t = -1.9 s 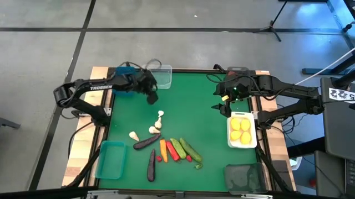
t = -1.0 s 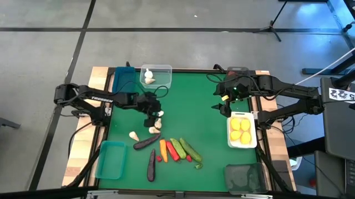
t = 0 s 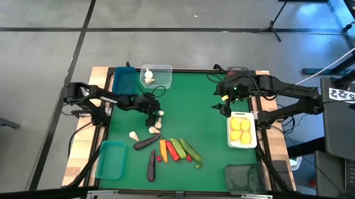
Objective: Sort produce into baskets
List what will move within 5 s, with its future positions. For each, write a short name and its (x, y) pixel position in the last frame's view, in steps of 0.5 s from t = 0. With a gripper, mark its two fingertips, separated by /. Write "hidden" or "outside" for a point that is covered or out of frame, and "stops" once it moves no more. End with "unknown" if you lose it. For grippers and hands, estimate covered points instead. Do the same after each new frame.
small white garlic bulb: (161, 113) (161, 113) (161, 112) (163, 106) (168, 93) (164, 90) (161, 87) (158, 85) stops
robot's left gripper: (161, 111)/(161, 117) (161, 111)/(161, 117) (161, 112)/(161, 115) (163, 105)/(164, 108) (168, 92)/(170, 95) (149, 76)/(152, 78) (148, 78)/(153, 82) (158, 88)/(161, 94) (160, 120)/(159, 127) (161, 121)/(160, 129) (160, 122)/(159, 130)

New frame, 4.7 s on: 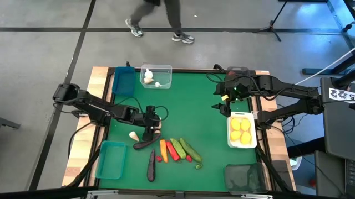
cream garlic bulb: (158, 123) (158, 123) (158, 123) (158, 123) (161, 106) (163, 93) hidden hidden hidden (166, 74) (166, 74)
robot's left gripper: (160, 121)/(160, 129) (160, 122)/(159, 130) (160, 121)/(159, 127) (160, 123)/(160, 125) (166, 116)/(166, 119) (163, 87)/(164, 90) (158, 71)/(160, 73) (158, 74)/(160, 76) (157, 74)/(162, 78) (163, 99)/(164, 107) (158, 122)/(157, 131)

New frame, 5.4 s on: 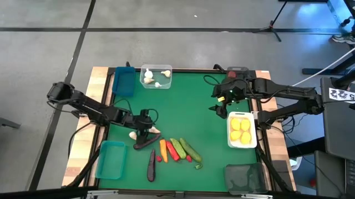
cream garlic bulb: (154, 130) (154, 130) (154, 130) (156, 118) (159, 88) (154, 73) (161, 76) (157, 79) stops
robot's left gripper: (155, 126)/(154, 134) (155, 126)/(154, 134) (154, 128)/(154, 134) (158, 123)/(159, 128) (157, 87)/(160, 91) (153, 73)/(157, 77) (158, 72)/(162, 76) (157, 101)/(158, 107) (143, 129)/(141, 136) (137, 134)/(134, 141) (136, 135)/(133, 142)

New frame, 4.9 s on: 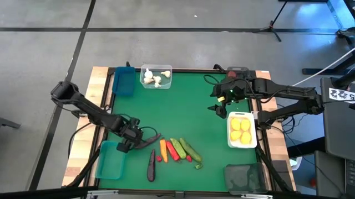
teal plastic container: (111, 160) (123, 165) (128, 163) stops
robot's left gripper: (136, 135)/(133, 142) (136, 136)/(133, 142) (136, 134)/(134, 138) (147, 112)/(148, 117) (159, 75)/(163, 78) (160, 70)/(164, 72) (164, 74)/(169, 77) (171, 86)/(175, 92) (160, 129)/(161, 139) (154, 143)/(154, 153) (147, 147)/(146, 157)

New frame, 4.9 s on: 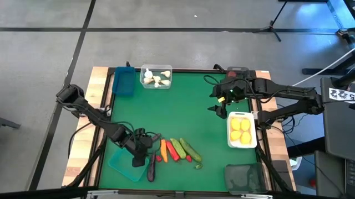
teal plastic container: (129, 163) (120, 166) (118, 166) stops
dark purple eggplant: (147, 142) (148, 142) (149, 142) (149, 142) (149, 142) (148, 141) (147, 140) (145, 140) (135, 147) (119, 158) (114, 165)
robot's left gripper: (148, 146)/(148, 156) (136, 151)/(136, 160) (138, 144)/(139, 154) (153, 126)/(154, 136) (152, 133)/(153, 142) (148, 136)/(148, 145) (148, 138)/(148, 143) (148, 136)/(147, 141) (135, 143)/(133, 148) (122, 156)/(117, 161) (117, 164)/(112, 167)

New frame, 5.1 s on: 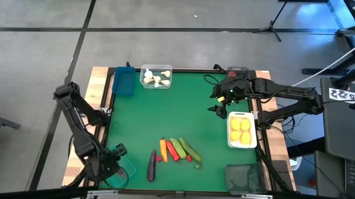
robot's left gripper: (117, 163)/(112, 167) (115, 162)/(110, 166) (114, 162)/(109, 165) (117, 166)/(112, 170) (117, 168)/(112, 172) (116, 167)/(112, 171) (115, 166)/(111, 171) (121, 166)/(117, 171) (122, 165)/(119, 170) (124, 162)/(119, 171) (125, 158)/(121, 167)

